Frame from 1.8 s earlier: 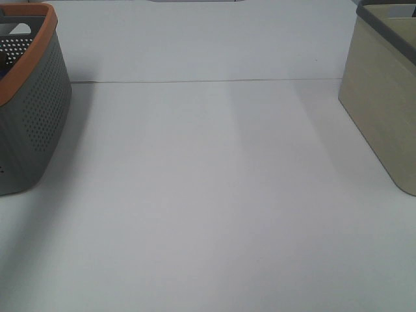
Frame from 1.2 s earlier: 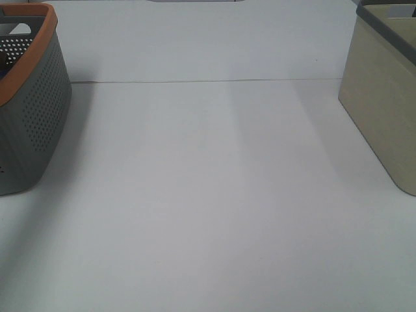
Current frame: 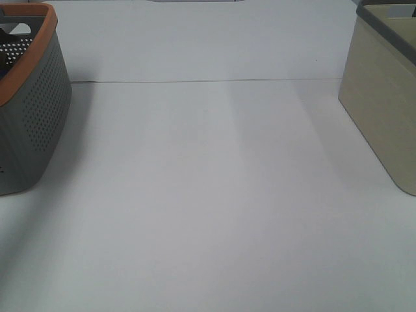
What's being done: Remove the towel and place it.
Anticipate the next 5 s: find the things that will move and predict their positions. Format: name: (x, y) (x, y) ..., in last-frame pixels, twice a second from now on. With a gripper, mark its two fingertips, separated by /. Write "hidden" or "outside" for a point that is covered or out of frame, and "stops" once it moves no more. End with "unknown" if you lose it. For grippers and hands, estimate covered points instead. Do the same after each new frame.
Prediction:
dark grey towel: hidden hidden hidden hidden (7, 38) (14, 28) (51, 21) (145, 30) (185, 59) (196, 73) (206, 78)
right gripper: outside outside outside outside outside outside outside outside (333, 74)/(374, 48) (304, 88)/(339, 64) (265, 108)/(294, 87)

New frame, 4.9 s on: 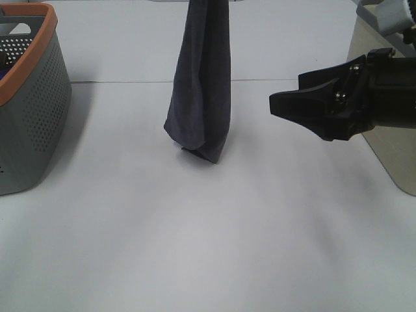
dark grey towel: (203, 78) (223, 80) (232, 82) (231, 83) (229, 82) (221, 69) (205, 55) (239, 55) (218, 52) (218, 47) (215, 41)
right gripper: (270, 105)/(299, 84) (233, 127)/(259, 106) (204, 140)/(228, 122) (194, 153)/(213, 134) (208, 150)/(211, 144) (228, 101)/(230, 96) (255, 90)/(257, 86) (338, 27)/(339, 23) outside outside (278, 13)/(278, 10)

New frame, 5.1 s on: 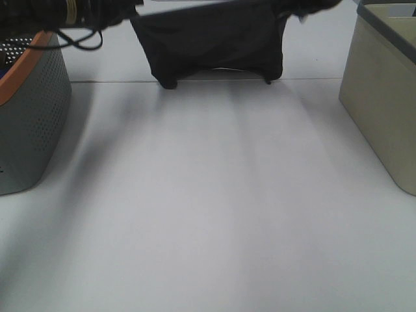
dark grey towel: (214, 40) (213, 75) (212, 109) (212, 140) (214, 159) stops
left gripper: (140, 14)/(140, 12) (138, 64)/(138, 61) (136, 114)/(136, 110) (136, 152)/(134, 146) (149, 147)/(132, 127) outside outside outside outside outside outside
right gripper: (278, 13)/(278, 10) (284, 73)/(284, 70) (289, 134)/(289, 130) (295, 184)/(298, 179) (302, 194)/(320, 182) outside outside outside (400, 64)/(408, 58) outside outside

